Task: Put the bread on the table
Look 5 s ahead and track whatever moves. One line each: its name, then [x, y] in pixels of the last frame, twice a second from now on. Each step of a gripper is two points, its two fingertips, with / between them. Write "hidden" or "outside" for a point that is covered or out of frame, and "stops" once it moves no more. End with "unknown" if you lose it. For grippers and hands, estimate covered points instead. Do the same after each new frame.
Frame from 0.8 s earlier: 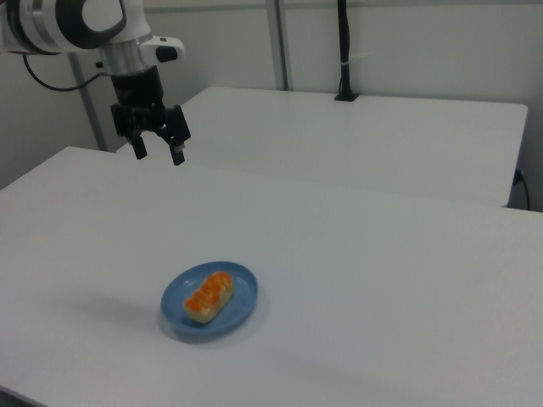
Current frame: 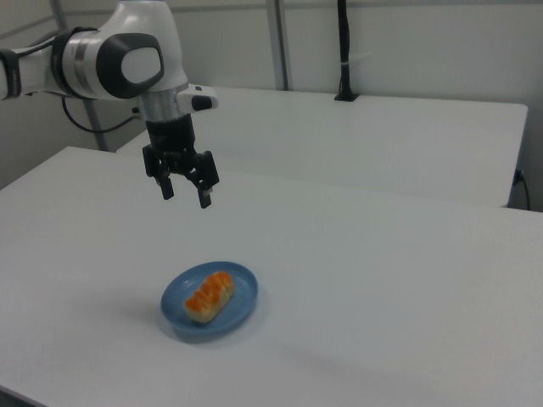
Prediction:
orange-topped bread loaf: [209, 298] [209, 298] [209, 298] [209, 297] [208, 296] [221, 297] [254, 300] [287, 303] [300, 311] [305, 318] [305, 318]
gripper: [205, 206]/[171, 199] [207, 220]/[173, 213] [228, 274]/[195, 265] [228, 292]/[195, 283] [221, 303]/[199, 296] [211, 287]/[201, 284] [219, 257]/[209, 255] [293, 294]/[279, 293] [323, 318]/[292, 317] [262, 221]/[228, 220] [172, 164]/[140, 158]

